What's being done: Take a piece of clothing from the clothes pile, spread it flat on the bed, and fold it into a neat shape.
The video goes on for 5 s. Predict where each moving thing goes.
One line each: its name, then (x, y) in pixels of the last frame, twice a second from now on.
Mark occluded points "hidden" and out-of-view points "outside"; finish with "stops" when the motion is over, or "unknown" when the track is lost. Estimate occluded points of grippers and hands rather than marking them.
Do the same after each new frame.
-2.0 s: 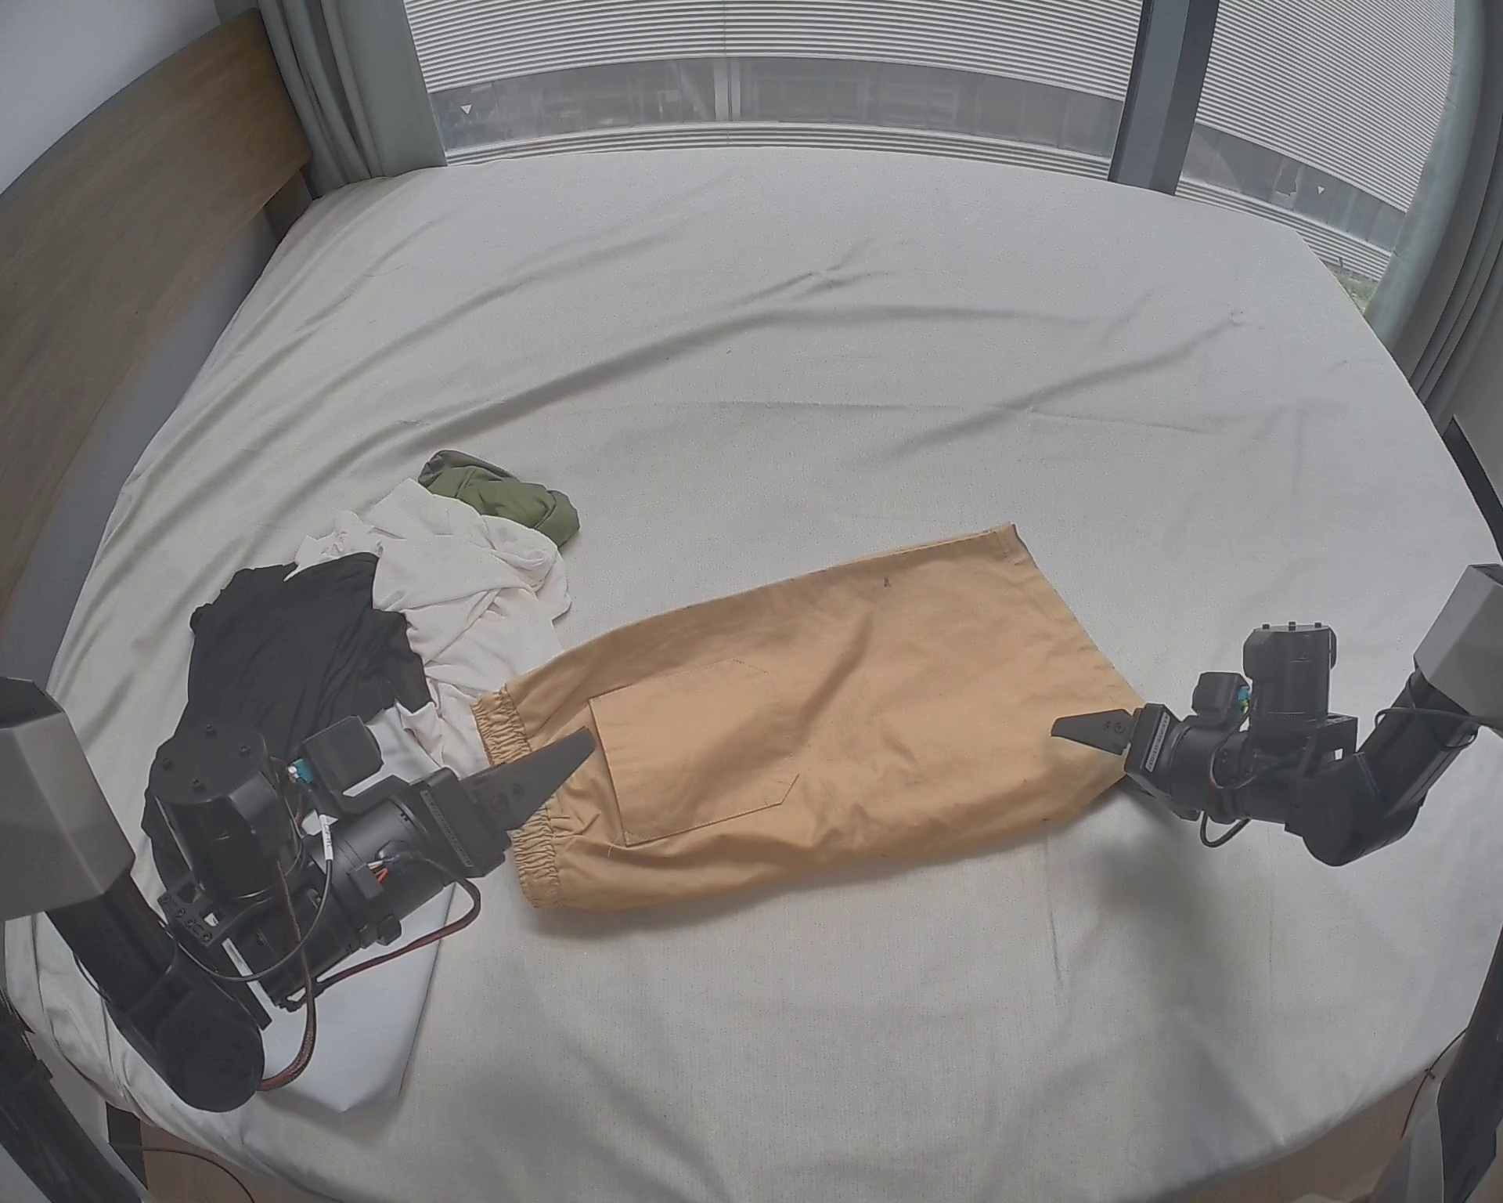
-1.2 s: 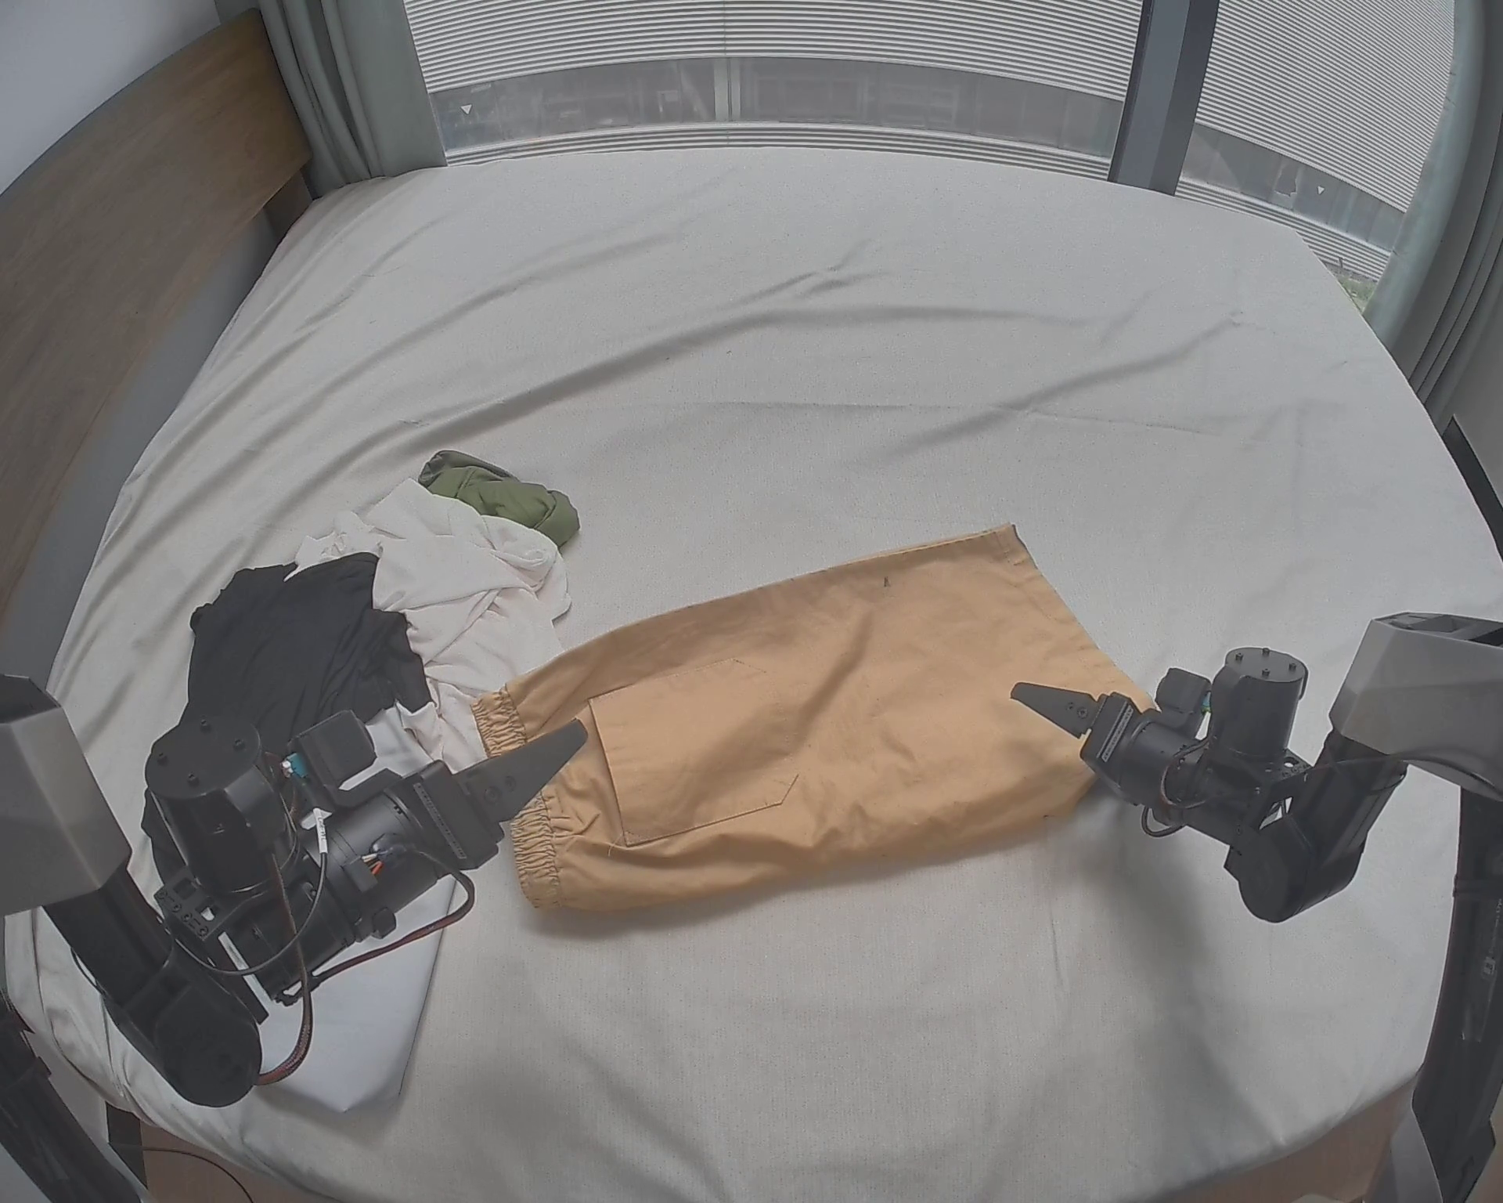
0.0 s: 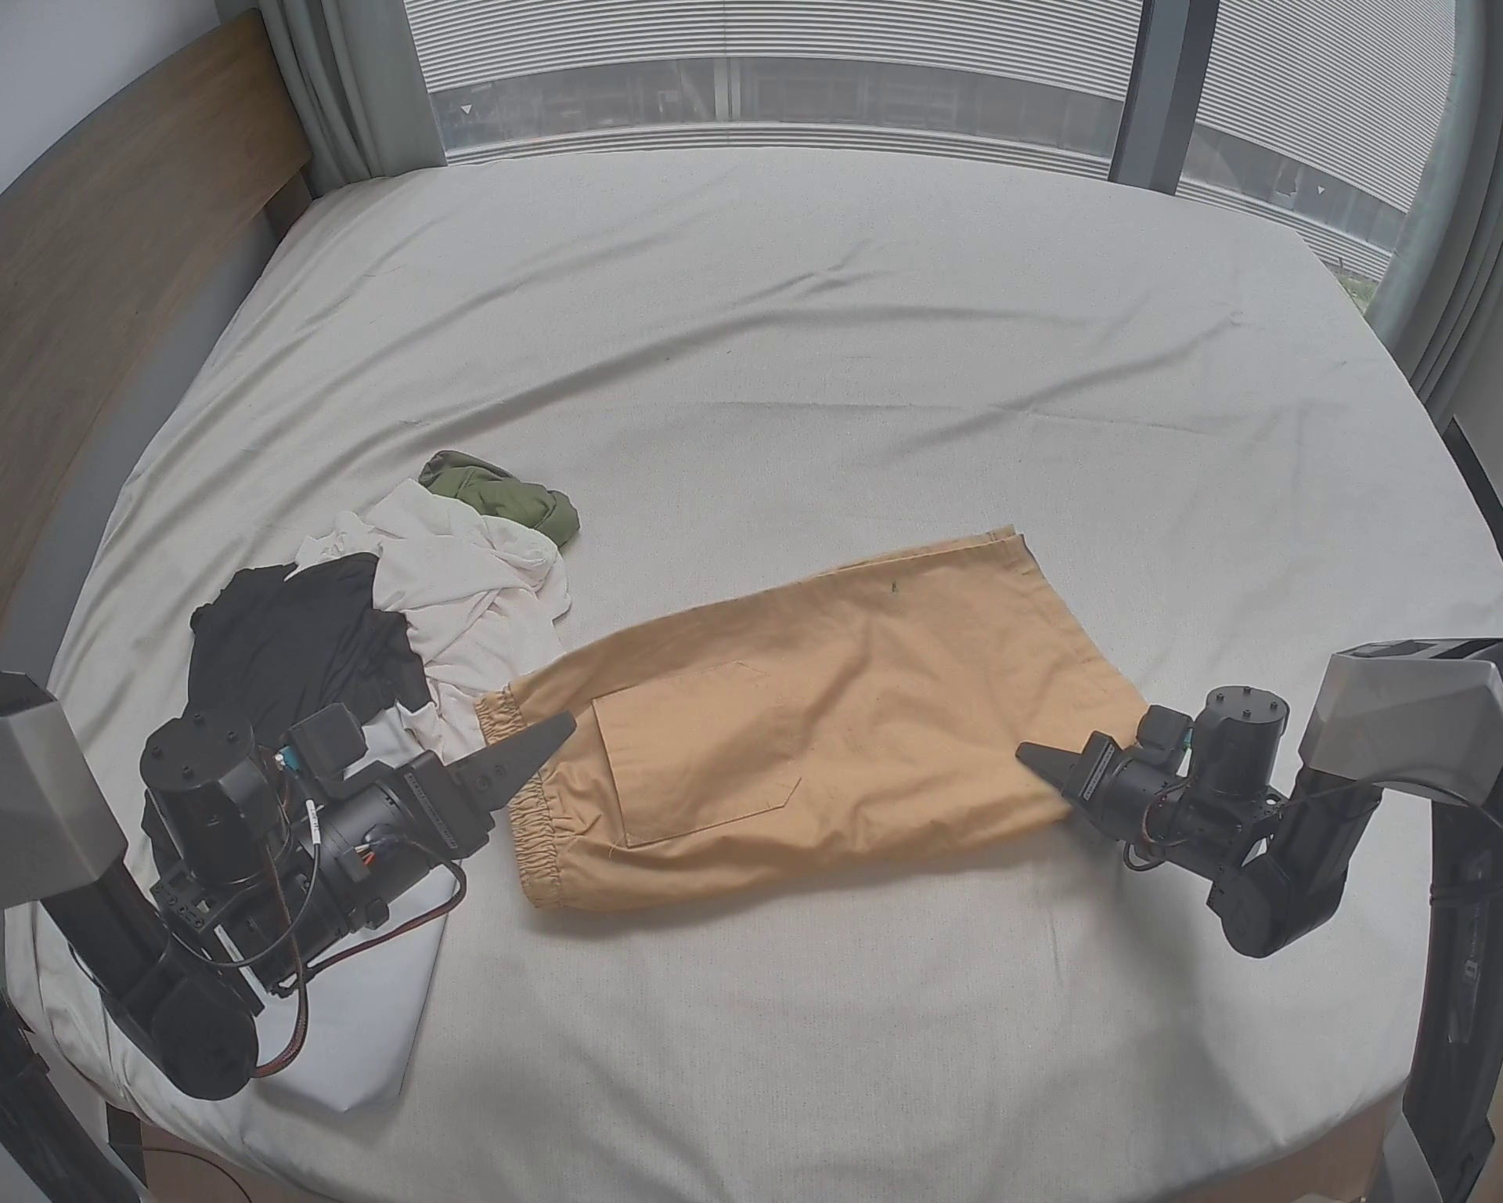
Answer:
tan shorts: (827, 728) (843, 752) (870, 796) (897, 838) (915, 854) stops
robot's left gripper: (497, 756) (497, 756) (496, 755) (497, 756) (498, 758) (498, 757) (497, 756) (505, 780) (535, 838) (559, 877) (585, 892)
robot's right gripper: (1047, 759) (1069, 807) (1090, 897) (1112, 962) (1138, 950) (1143, 956) (1205, 908) (1277, 774) (1244, 609) (1243, 580) (1246, 574)

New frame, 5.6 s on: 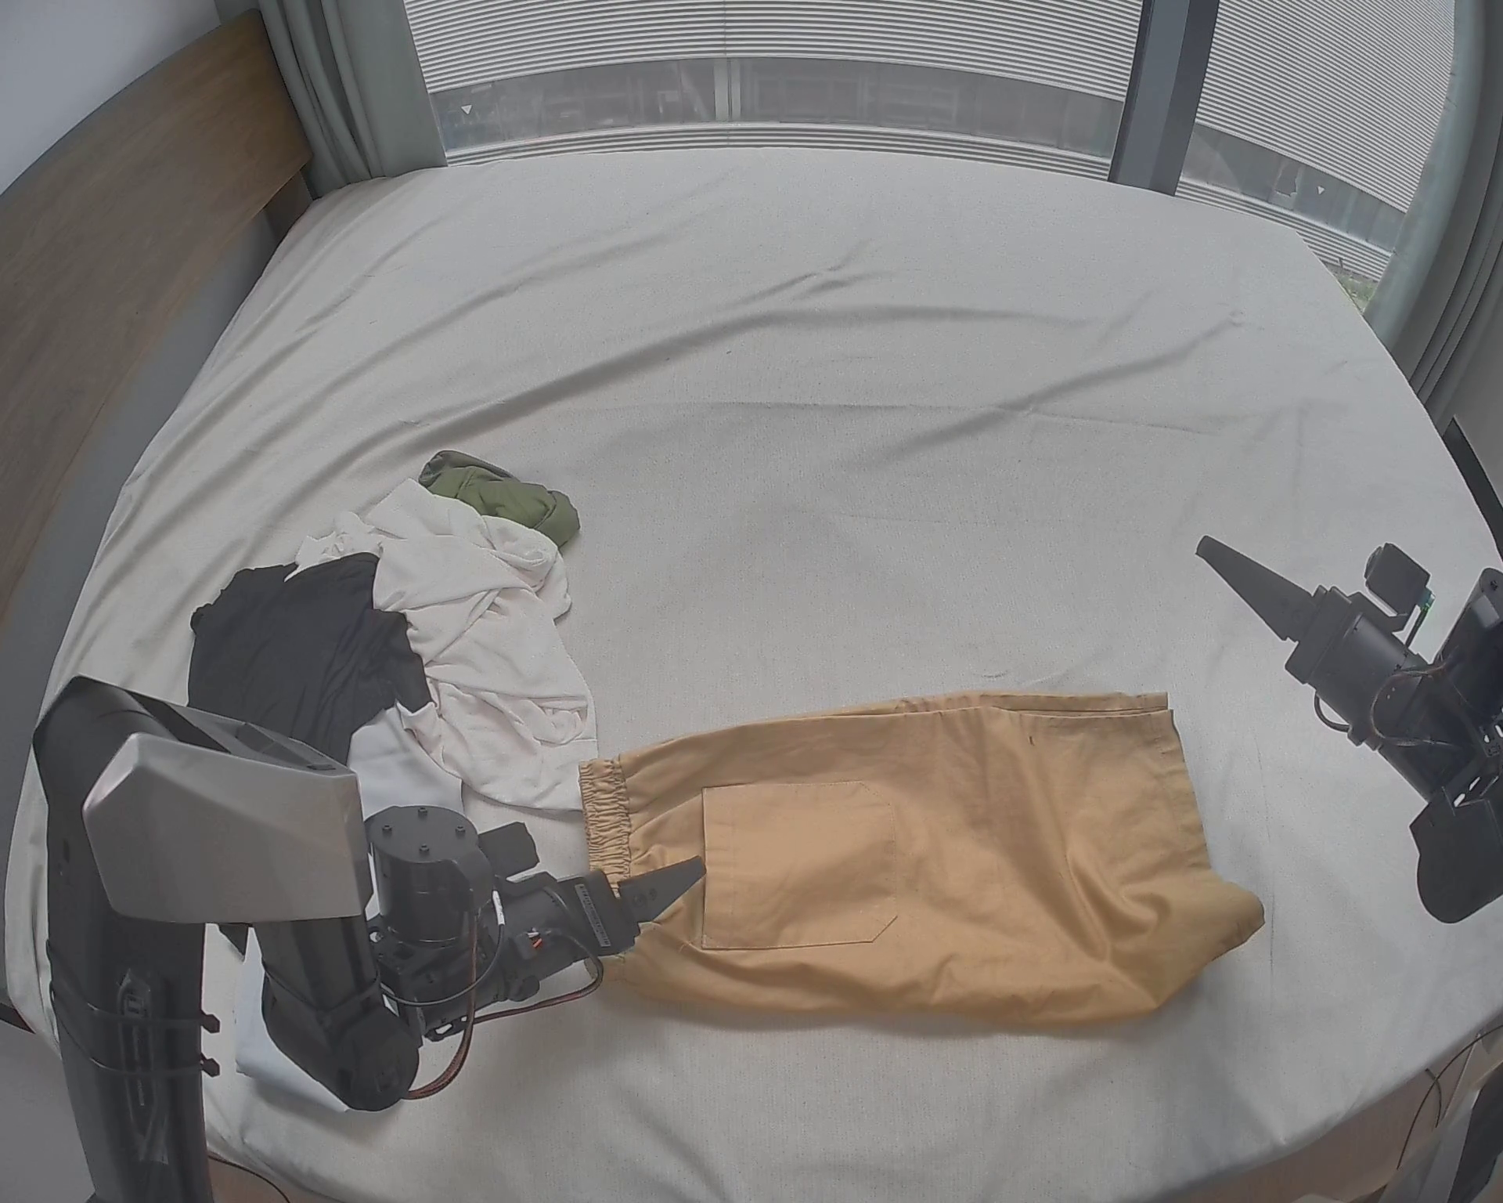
tan shorts: (921, 862) (918, 860) (916, 858) (879, 861) (844, 861) (817, 859) (813, 857) (822, 855) (796, 853) (807, 852) (817, 851)
robot's left gripper: (634, 883) (641, 872) (625, 854) (582, 850) (539, 842) (499, 832) (519, 810) (549, 807) (492, 807) (494, 802) (602, 783)

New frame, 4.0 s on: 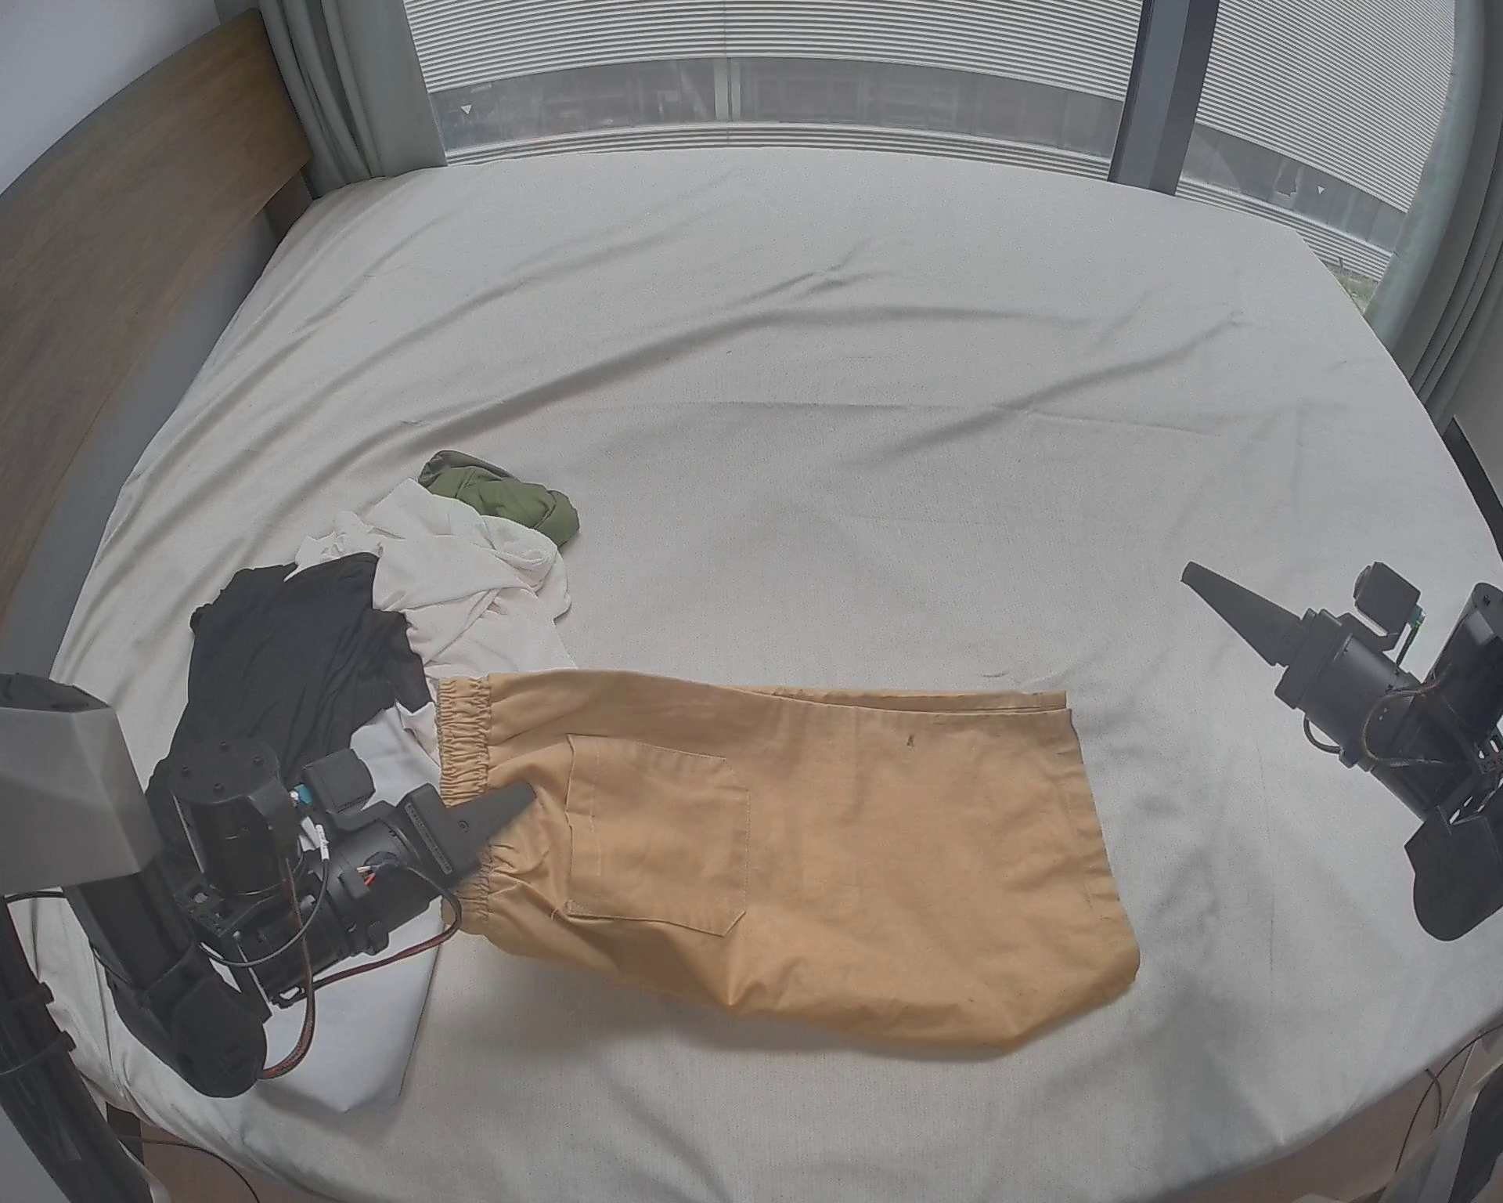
tan shorts: (796, 853) (807, 852) (817, 851) (860, 848) (904, 848) (920, 851) (932, 858) (935, 865) stops
robot's left gripper: (492, 807) (494, 802) (602, 783) (709, 768) (828, 805) (917, 806) (961, 817) (968, 836) (968, 829) (885, 825) (651, 763)
robot's right gripper: (1236, 595) (1236, 596) (1235, 595) (1237, 590) (1239, 585) (1238, 587) (1237, 586) (1238, 586) (1238, 585) (1236, 604) (1216, 692)

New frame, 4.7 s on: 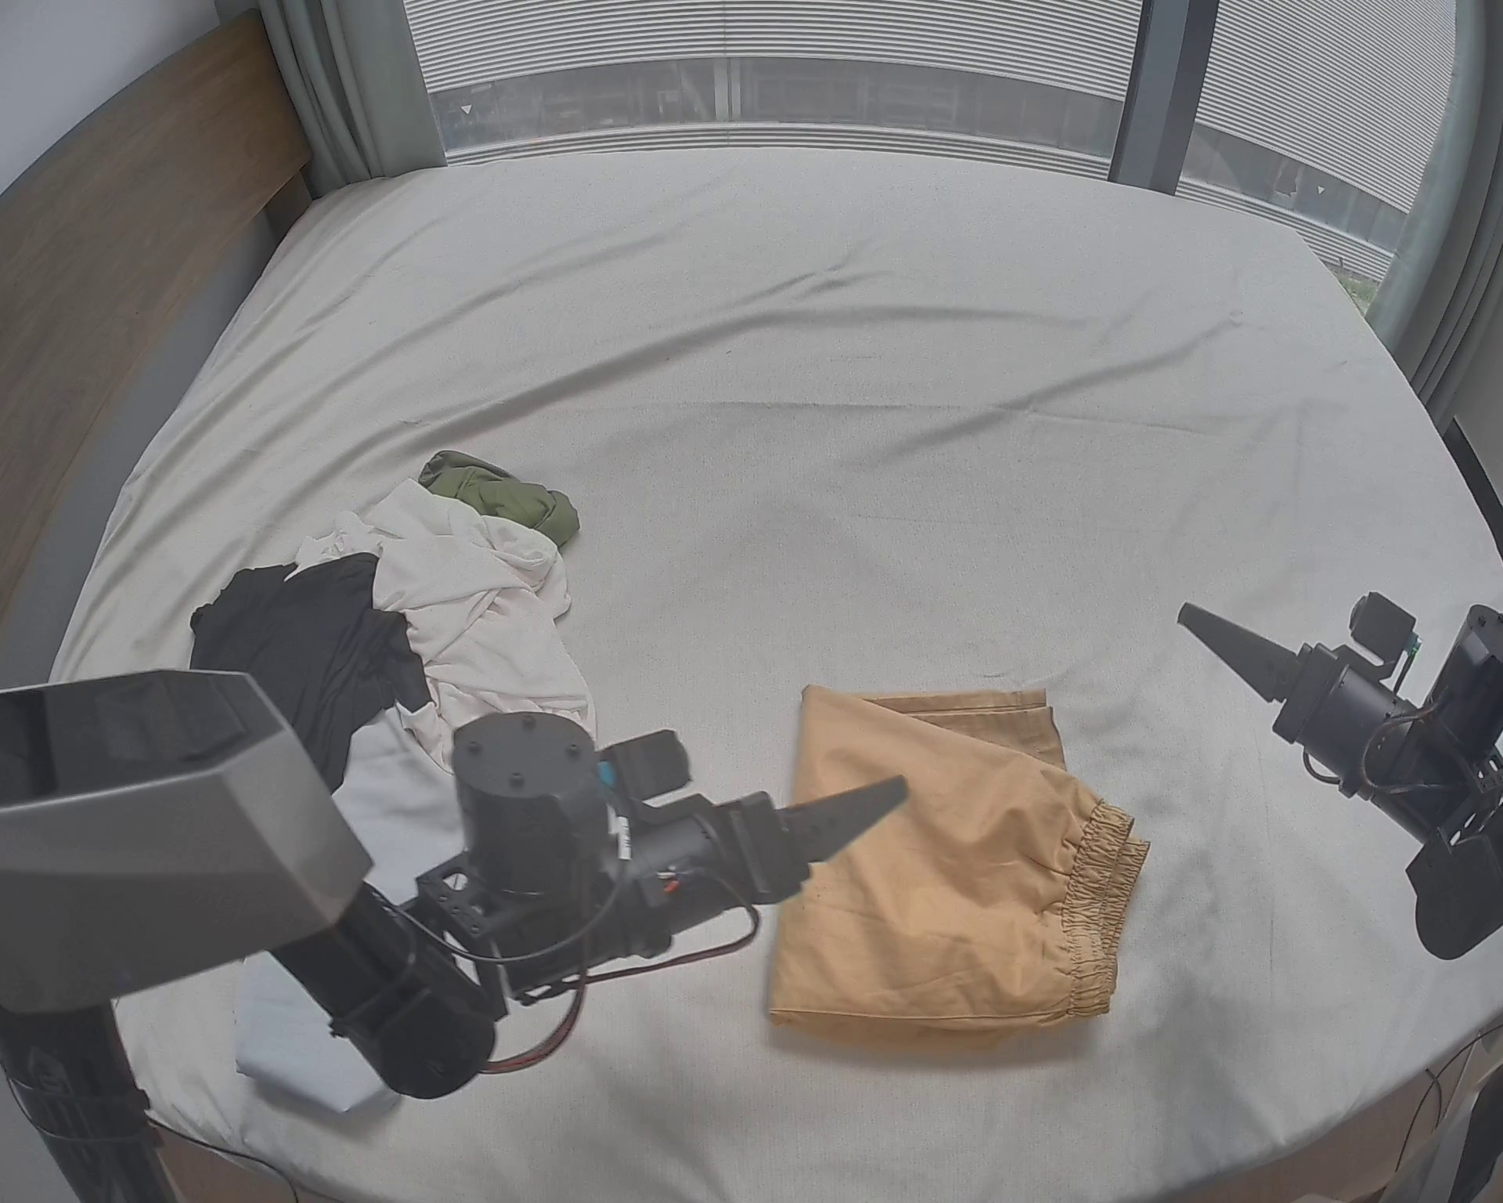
robot's left gripper: (795, 805) (594, 761) (585, 782) (587, 793) (575, 827) stops
robot's right gripper: (1229, 643) (1214, 720) (1199, 798) (1181, 865) (1161, 913) (1143, 931) (1116, 929) (1088, 954) (1063, 955) stops

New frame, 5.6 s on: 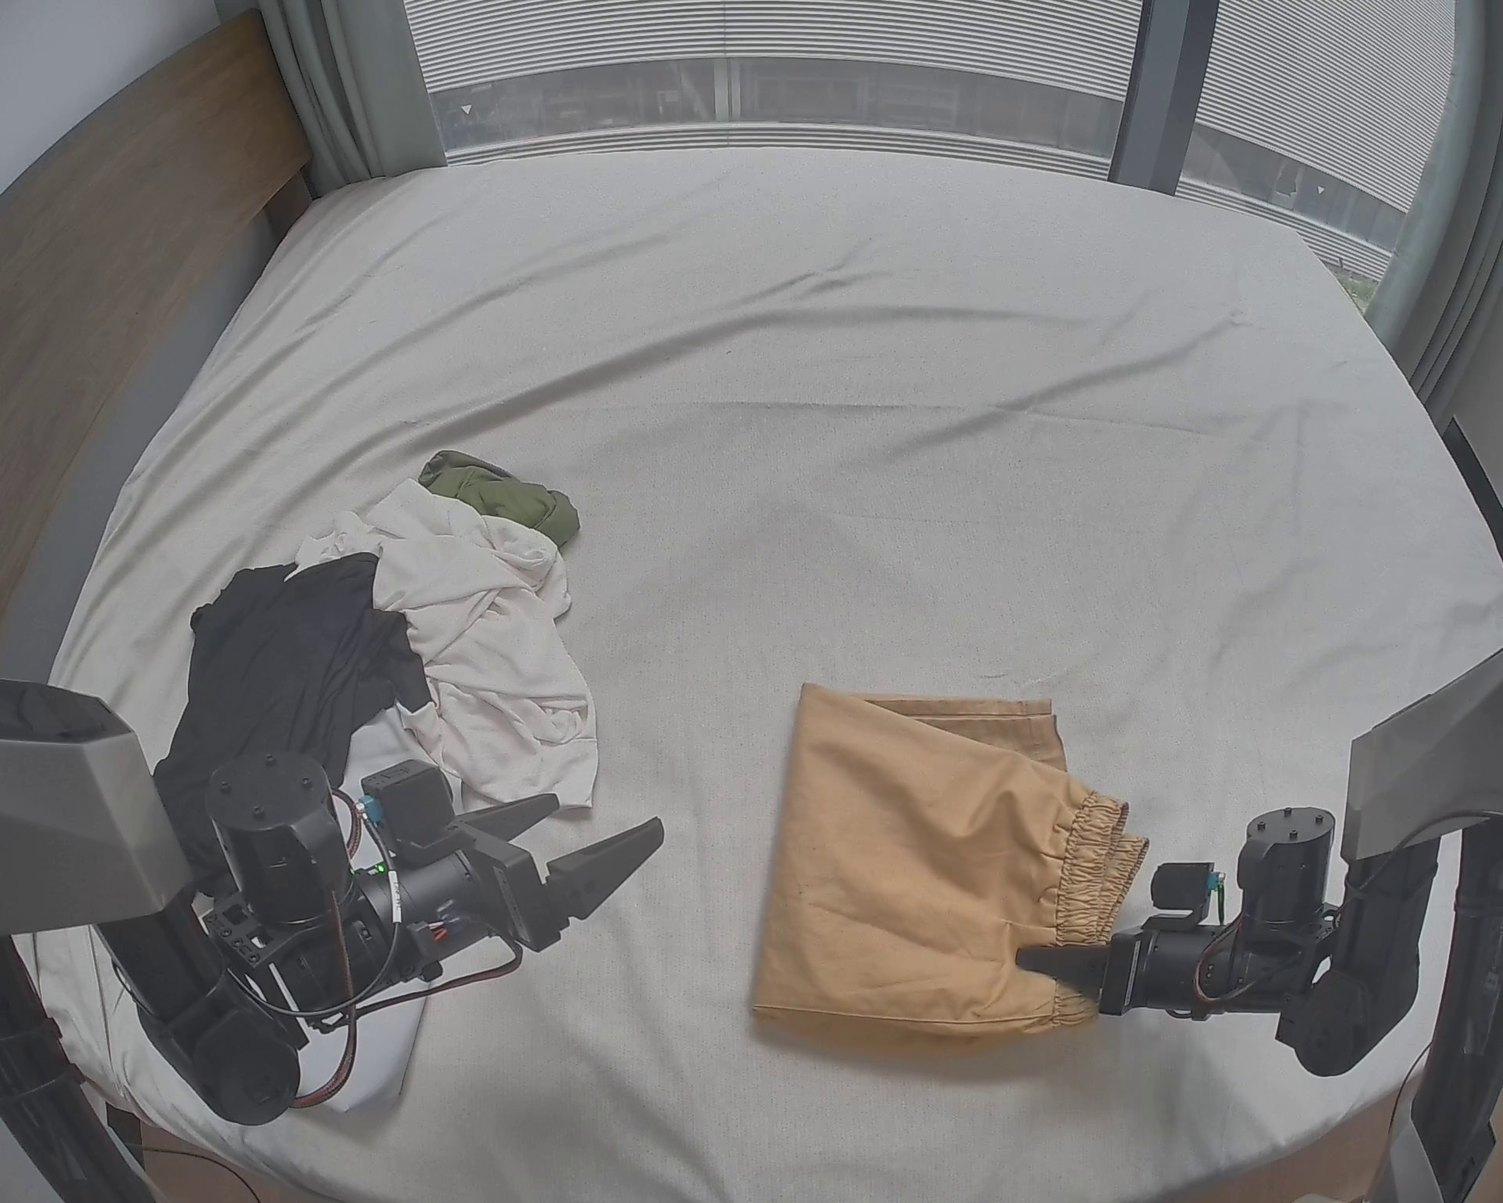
tan shorts: (935, 872) (944, 855) (949, 837) (947, 790) (944, 700) (944, 604) (932, 519) (901, 460) (880, 428) (867, 469) (863, 528)
robot's left gripper: (572, 827) (565, 815) (534, 786) (520, 782) stops
robot's right gripper: (1055, 950) (1069, 898) (1081, 852) (1075, 764) (1066, 654) (1056, 553) (1038, 447) (996, 394) (963, 369) (945, 412) (947, 536)

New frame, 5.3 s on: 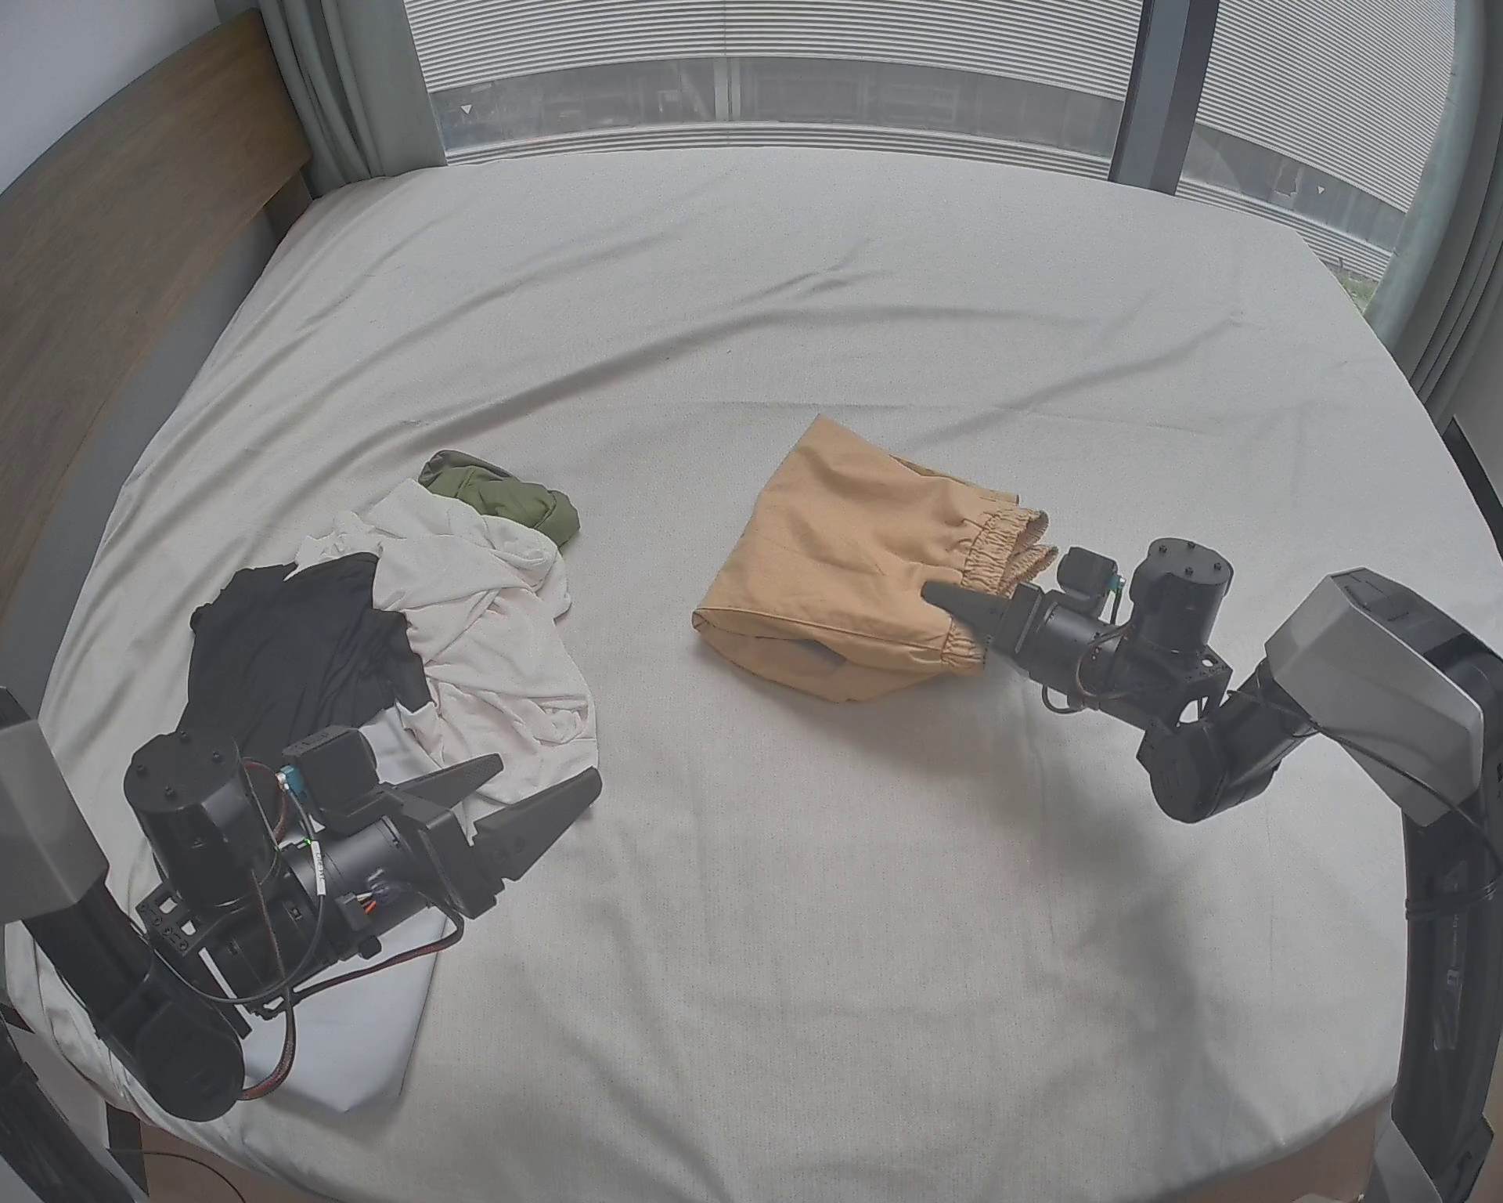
robot's left gripper: (510, 787) (511, 786) (504, 788) (457, 835) (303, 1011) (148, 1029) (123, 1047) (127, 1085) (125, 1075) (90, 1053) (109, 1069)
robot's right gripper: (957, 606) (973, 653) (1045, 711) (1183, 661) (1362, 710) outside outside (1478, 981) (1472, 988) (1474, 998) (1471, 1001)

